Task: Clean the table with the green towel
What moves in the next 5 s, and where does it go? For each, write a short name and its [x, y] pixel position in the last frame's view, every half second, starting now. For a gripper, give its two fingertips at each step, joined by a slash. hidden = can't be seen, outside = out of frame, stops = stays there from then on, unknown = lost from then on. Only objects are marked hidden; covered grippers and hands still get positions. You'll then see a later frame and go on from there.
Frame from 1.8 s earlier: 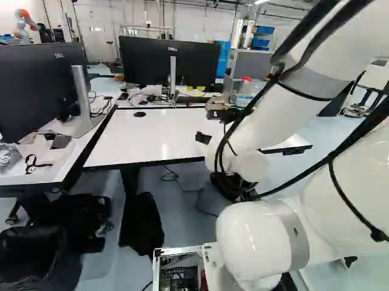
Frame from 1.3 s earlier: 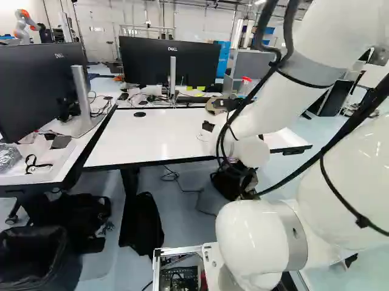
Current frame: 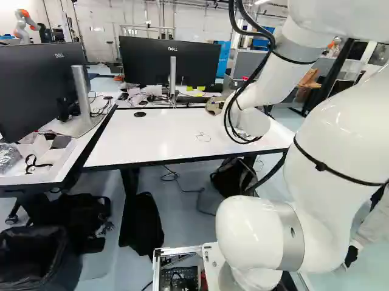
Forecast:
robot's right gripper: [224, 104]/[248, 107] [228, 102]/[252, 105] [232, 100]/[254, 103] [234, 103]/[255, 106] [234, 106]/[254, 109] [234, 110]/[253, 114] [235, 115]/[254, 119] [237, 117]/[253, 121] [243, 119]/[246, 120] [244, 116]/[246, 116] [245, 111]/[248, 111]

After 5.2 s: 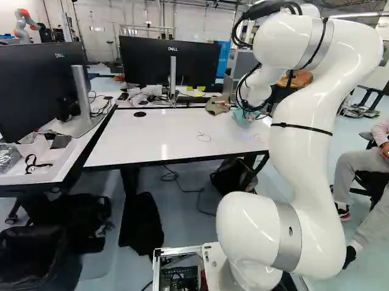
green towel: [246, 116] [248, 115] [251, 115] [256, 120] [259, 123] [260, 126] [261, 129] [260, 132] [258, 135] [255, 139] [254, 141]
robot's right gripper: [246, 109]/[248, 109] [248, 107]/[251, 107] [252, 110]/[255, 110] [256, 113]/[259, 114] [261, 116]/[264, 117] [262, 119]/[265, 120] [262, 122]/[265, 123] [260, 126]/[263, 127] [258, 131]/[261, 132] [255, 136]/[258, 137] [253, 139]/[255, 141]

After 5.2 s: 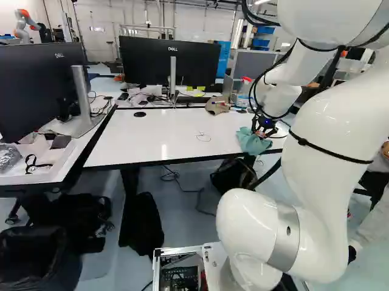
green towel: [253, 141] [259, 143] [264, 141] [265, 137] [263, 132] [258, 129] [254, 130] [253, 133] [257, 138] [261, 141] [266, 138]
robot's right gripper: [253, 139]/[255, 141] [261, 143]/[264, 145] [266, 140]/[269, 142] [267, 135]/[269, 137] [265, 131]/[267, 132] [258, 127]/[260, 128] [252, 128]/[255, 129] [252, 132]/[255, 133] [255, 137]/[257, 138] [262, 139]/[264, 140] [267, 136]/[269, 137]

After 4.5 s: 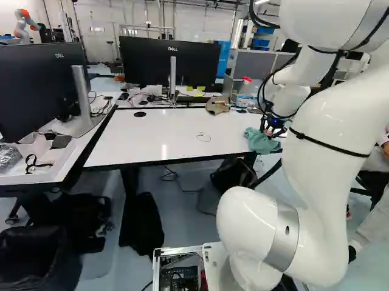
green towel: [261, 141] [266, 138] [266, 135] [263, 132] [259, 131] [253, 134] [251, 138] [256, 140] [260, 141] [257, 138] [249, 135]
robot's right gripper: [262, 139]/[264, 140] [267, 136]/[269, 137] [269, 132]/[272, 134] [264, 129]/[266, 130] [257, 129]/[259, 131] [253, 132]/[255, 134] [250, 136]/[253, 137] [255, 139]/[258, 141] [261, 139]/[263, 141] [257, 133]/[260, 135] [249, 130]/[252, 131]

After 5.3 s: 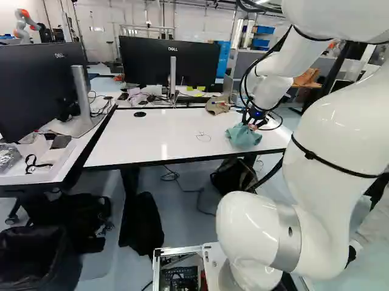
green towel: [243, 135] [235, 136] [229, 135] [228, 132] [221, 129] [211, 129] [203, 131] [202, 138] [201, 140] [201, 141] [205, 140]
robot's right gripper: [244, 130]/[247, 131] [235, 130]/[238, 131] [229, 130]/[232, 131] [230, 125]/[233, 126] [221, 123]/[224, 124] [212, 122]/[215, 124] [203, 125]/[206, 126] [202, 131]/[205, 132] [202, 134]/[204, 135] [201, 138]/[204, 139] [206, 139]/[209, 140]

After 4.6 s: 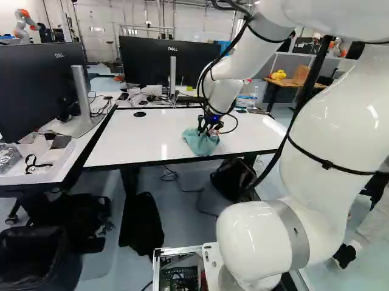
green towel: [201, 142] [206, 139] [211, 137] [212, 133] [209, 129] [203, 128] [198, 129] [194, 134] [195, 138] [201, 140] [208, 139]
robot's right gripper: [201, 138]/[203, 139] [208, 138]/[211, 139] [213, 134]/[216, 135] [214, 130]/[217, 131] [210, 125]/[213, 126] [204, 124]/[206, 124] [198, 126]/[200, 127] [194, 130]/[196, 131] [194, 135]/[196, 136] [202, 137]/[204, 138] [209, 135]/[212, 136]

